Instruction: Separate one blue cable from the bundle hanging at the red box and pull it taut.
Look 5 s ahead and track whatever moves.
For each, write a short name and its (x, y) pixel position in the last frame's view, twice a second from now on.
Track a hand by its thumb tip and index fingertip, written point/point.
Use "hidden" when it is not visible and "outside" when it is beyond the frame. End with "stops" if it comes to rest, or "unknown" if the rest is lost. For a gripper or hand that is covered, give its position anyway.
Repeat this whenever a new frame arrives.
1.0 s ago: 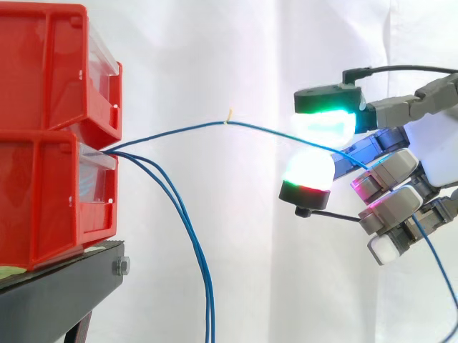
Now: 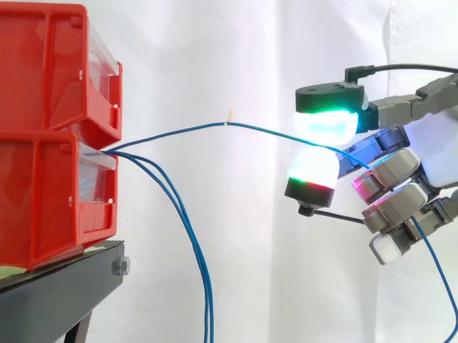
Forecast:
blue cable with yellow tag: (329, 148) (326, 147) (319, 156) (313, 153) (310, 137) stops
robot hand with glowing fingertips: (317, 134)/(317, 154) (315, 134)/(317, 153) (310, 142)/(312, 162) (302, 137)/(302, 157) (296, 118)/(294, 138) (295, 114)/(292, 134) stops

